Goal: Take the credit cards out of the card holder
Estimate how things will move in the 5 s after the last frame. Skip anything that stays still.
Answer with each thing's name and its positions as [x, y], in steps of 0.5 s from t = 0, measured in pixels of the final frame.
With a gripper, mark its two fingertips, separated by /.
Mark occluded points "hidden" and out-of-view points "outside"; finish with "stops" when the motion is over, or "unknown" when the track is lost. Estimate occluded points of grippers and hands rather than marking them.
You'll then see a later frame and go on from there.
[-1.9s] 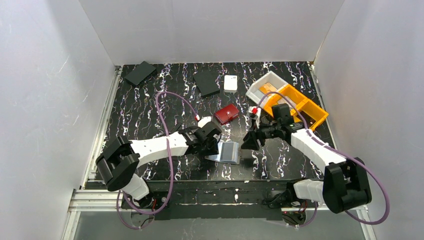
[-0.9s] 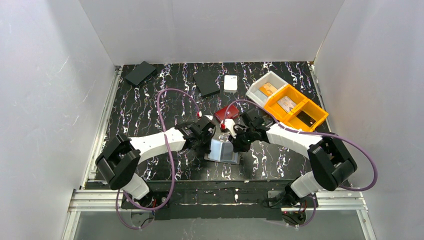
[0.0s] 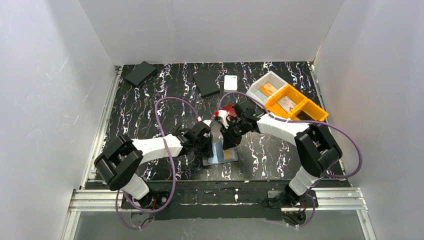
robot's left gripper: [211, 155]/[213, 156] [210, 156]/[213, 155] [203, 152]/[208, 151] [213, 153]/[215, 152] [209, 157]/[209, 157] [209, 156]/[210, 156] [203, 155]/[208, 153] [207, 154]/[209, 154] stops
robot's right gripper: [223, 149]/[223, 148] [218, 154]/[219, 153] [218, 151]/[219, 149] stops

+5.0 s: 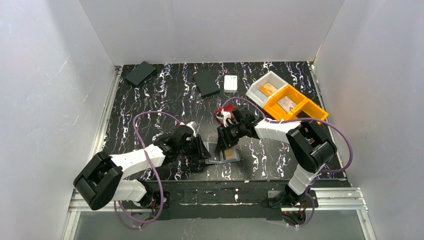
light blue card holder: [221, 153] [221, 153] [221, 153] [221, 153] [222, 153] [221, 151] [220, 144] [221, 134] [221, 129] stops
black credit card: [213, 152] [215, 151] [215, 151] [215, 151] [216, 150] [216, 148] [217, 140] [219, 130] [219, 126] stops
orange credit card: [228, 154] [228, 154] [228, 154] [228, 154] [228, 154] [229, 152] [230, 146] [232, 138] [233, 133] [235, 131] [237, 133]
robot's left gripper: [208, 157]/[210, 156] [210, 156]/[212, 156] [212, 156]/[213, 156] [213, 154]/[215, 153] [212, 155]/[213, 155] [211, 155]/[211, 155] [216, 142]/[216, 142] [217, 136]/[217, 136] [217, 133]/[217, 133] stops
robot's right gripper: [216, 150]/[220, 148] [216, 150]/[220, 148] [216, 150]/[220, 148] [216, 150]/[220, 148] [215, 150]/[220, 148] [221, 146]/[226, 144] [222, 139]/[224, 138] [224, 133]/[226, 133] [224, 127]/[225, 129] stops

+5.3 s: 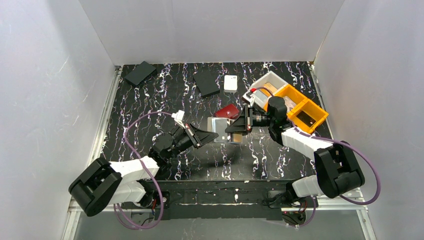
light blue card holder: [225, 131] [224, 138] [231, 144] stops
black credit card: [222, 128] [223, 136] [229, 142] [231, 144] [235, 139] [238, 131] [259, 109] [289, 108] [302, 114] [303, 118] [303, 121]
orange credit card: [237, 136] [234, 143] [239, 147] [238, 147] [236, 145] stops
robot's left gripper: [217, 133]/[217, 133] [213, 139]/[213, 139] [210, 138]/[210, 137] [221, 145]/[222, 143] [219, 147]/[221, 145] [219, 145]/[223, 143] [211, 137]/[217, 136] [187, 126]/[203, 131] [181, 134]/[196, 145] stops
robot's right gripper: [226, 129]/[226, 129] [227, 136]/[227, 136] [232, 141]/[232, 141] [233, 144]/[233, 144] [237, 138]/[237, 138] [238, 135]/[238, 135] [253, 114]/[253, 114] [299, 106]/[299, 106] [306, 114]/[306, 114] [307, 119]/[307, 119] [303, 122]/[303, 122]

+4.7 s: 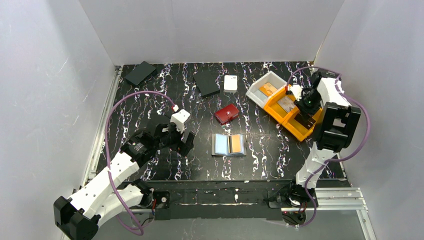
robot's left gripper: [178, 133]/[193, 145] [177, 133]/[193, 145] [177, 133]/[193, 144] [177, 133]/[193, 145] [193, 138]/[207, 145] [220, 145]/[232, 143] [226, 149]/[233, 148] stops
robot's right gripper: [305, 121]/[305, 121] [304, 121]/[304, 121] [306, 119]/[307, 118] [310, 111]/[316, 106] [271, 119]/[277, 112] [242, 136]/[246, 136] [239, 134]/[241, 135] [238, 137]/[240, 137] [238, 139]/[240, 139] [238, 139]/[240, 140] [235, 141]/[238, 142]

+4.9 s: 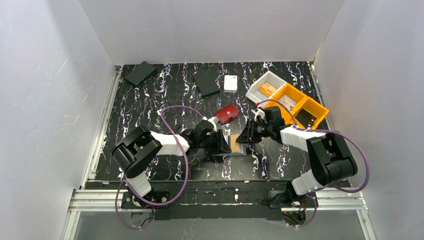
light blue card holder: [229, 145] [229, 145] [229, 143] [228, 140] [228, 137] [228, 135] [228, 135] [228, 135] [228, 135] [228, 136] [228, 138]
orange credit card: [235, 143] [235, 143] [235, 140] [235, 137] [235, 135] [235, 133] [235, 133] [235, 132] [235, 132] [235, 133] [235, 137]
robot's left gripper: [227, 151]/[231, 150] [228, 152]/[232, 151] [225, 148]/[231, 145] [229, 141]/[233, 138] [227, 141]/[232, 138] [229, 139]/[232, 136] [229, 138]/[231, 136] [229, 138]/[231, 135] [229, 137]/[230, 136] stops
robot's right gripper: [236, 140]/[238, 141] [235, 142]/[236, 142] [236, 141]/[236, 141] [235, 137]/[235, 137] [236, 135]/[236, 135] [236, 132]/[236, 132] [237, 133]/[237, 133] [236, 132]/[236, 132] [236, 132]/[236, 132] [237, 133]/[238, 134] [236, 139]/[237, 140]

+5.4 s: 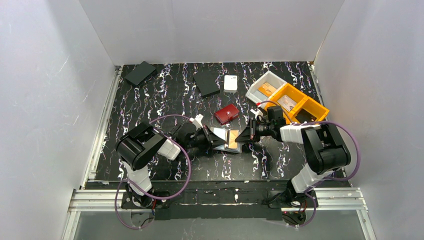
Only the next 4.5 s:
orange credit card: [233, 139] [233, 141] [233, 140] [233, 139] [233, 140] [233, 140] [232, 141] [227, 142] [226, 141] [225, 144]
robot's right gripper: [236, 140]/[236, 140] [236, 141]/[236, 141] [234, 140]/[234, 140] [235, 140]/[235, 140] [236, 141]/[236, 141] [236, 140]/[236, 140] [236, 142]/[236, 142] [236, 142]/[237, 143] [235, 134]/[240, 134] [237, 137]/[234, 123]

